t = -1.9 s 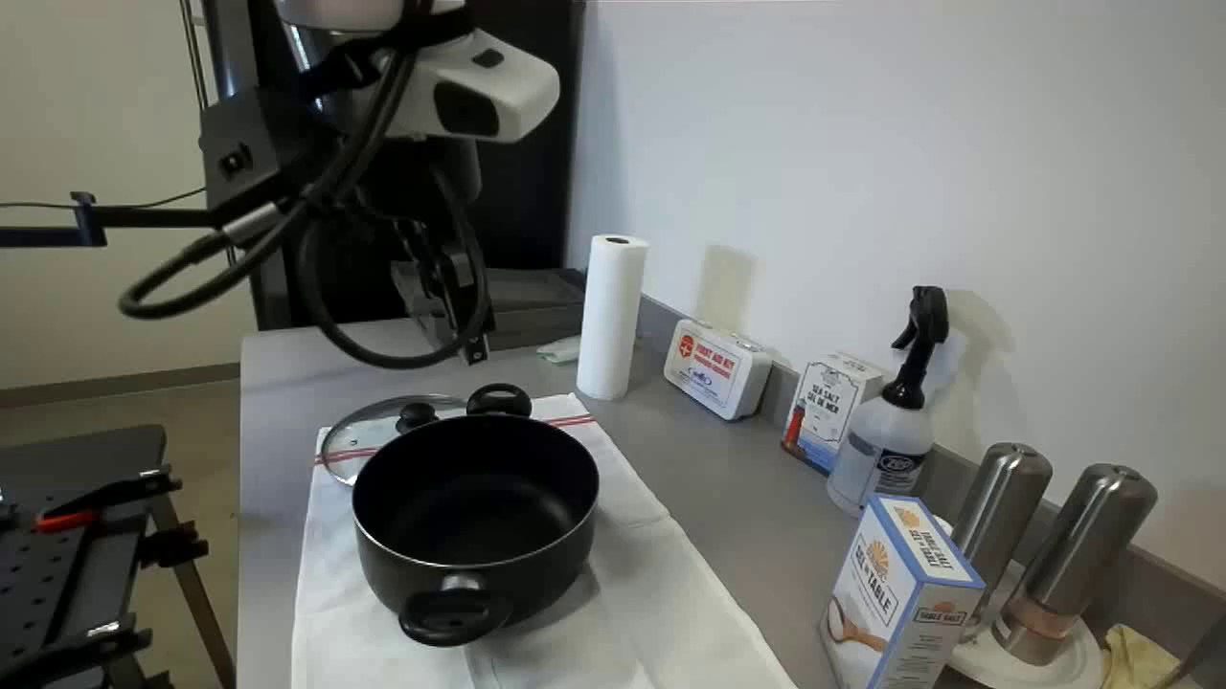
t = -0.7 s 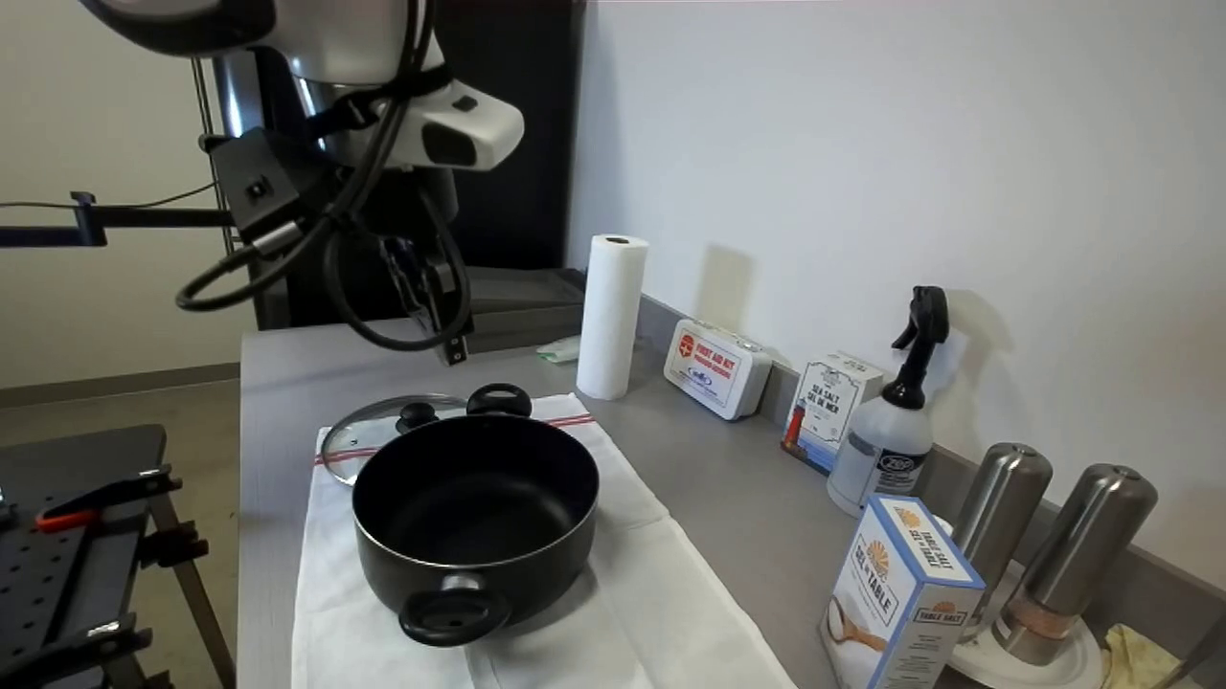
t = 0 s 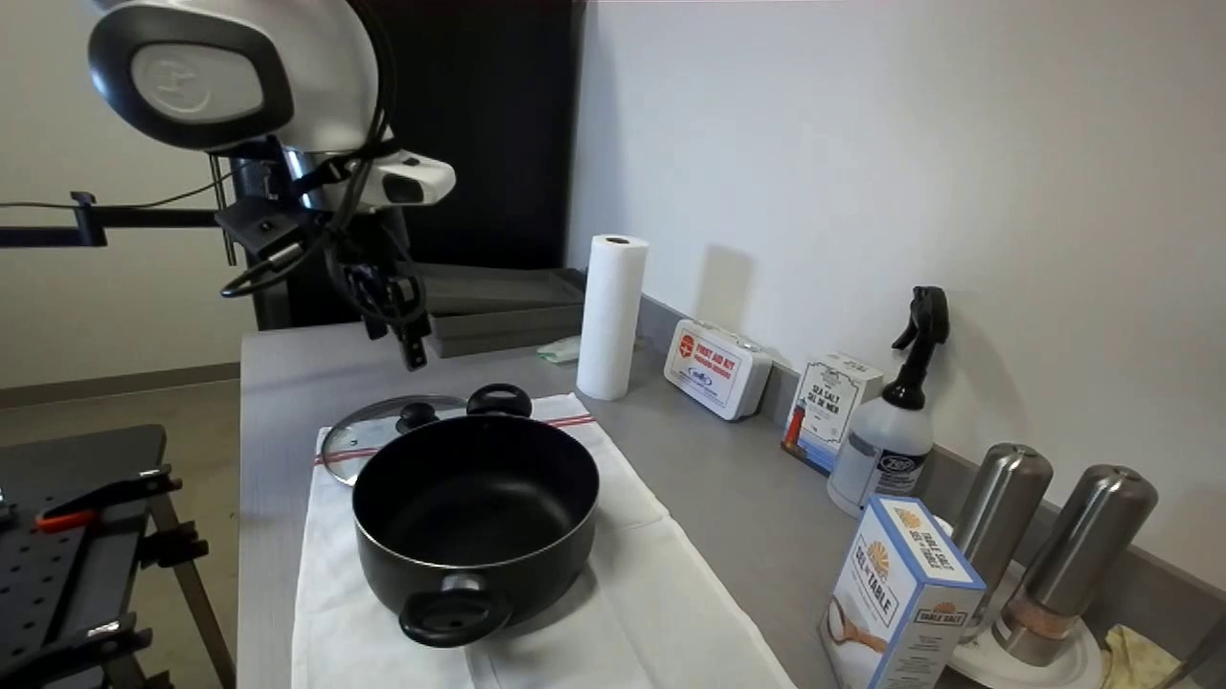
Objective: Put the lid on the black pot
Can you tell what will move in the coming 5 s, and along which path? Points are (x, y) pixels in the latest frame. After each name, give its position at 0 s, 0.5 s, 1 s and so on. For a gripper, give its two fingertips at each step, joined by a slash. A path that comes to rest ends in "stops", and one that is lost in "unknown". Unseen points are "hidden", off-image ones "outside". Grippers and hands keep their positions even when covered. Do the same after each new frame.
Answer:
glass lid with black knob: (414, 442) (414, 442) (414, 442) (414, 442) (414, 442) (414, 442) (414, 442) (414, 442) (399, 425) (380, 393) (380, 364)
gripper: (417, 368)/(382, 340) (413, 382)/(376, 365) (432, 389)/(394, 372) (436, 404)/(399, 385) (423, 416)/(389, 394) (426, 425)/(394, 402) (431, 428)/(403, 407) (428, 427)/(412, 414) (416, 413)/(398, 400) (392, 379)/(372, 367) (394, 342)/(373, 332)

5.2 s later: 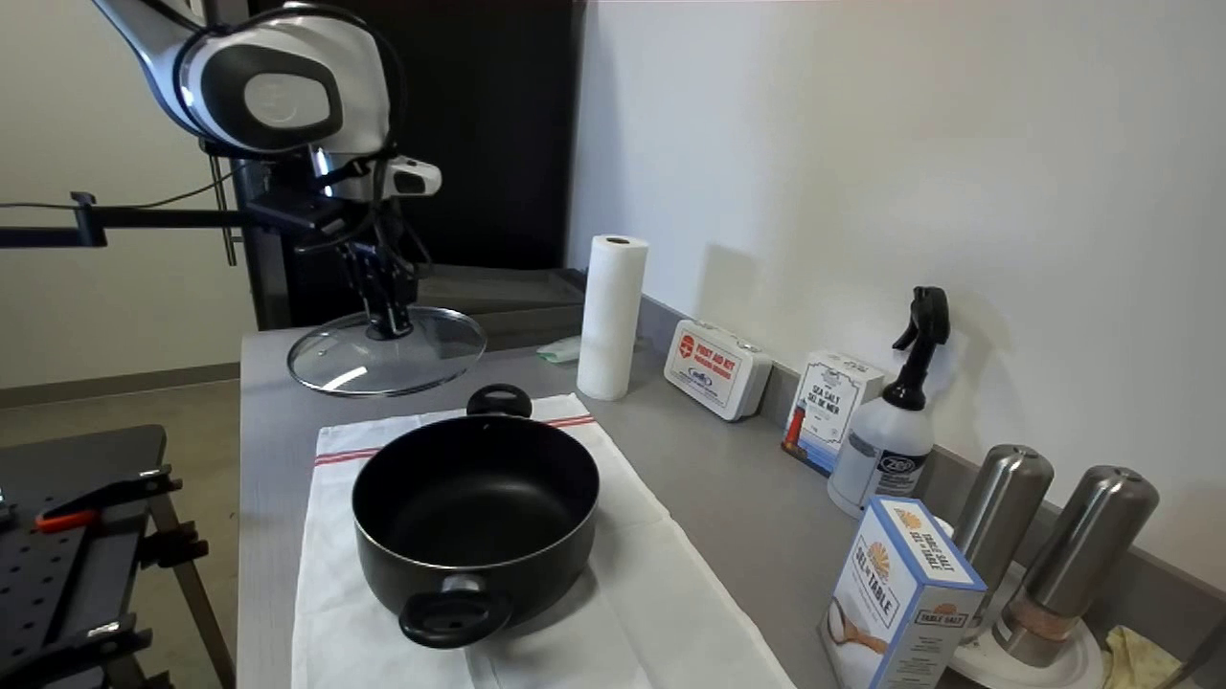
glass lid with black knob: (387, 352) (429, 368) (456, 394) (474, 425) (481, 452) (482, 469) (481, 482) stops
gripper: (402, 331)/(381, 322) (444, 339)/(425, 329) (470, 371)/(455, 357) (484, 397)/(474, 379) (491, 428)/(483, 407) (493, 447)/(486, 425) (494, 457)/(487, 435) (492, 460)/(485, 437) (489, 459)/(484, 436) (484, 461)/(480, 436) (493, 453)/(485, 412)

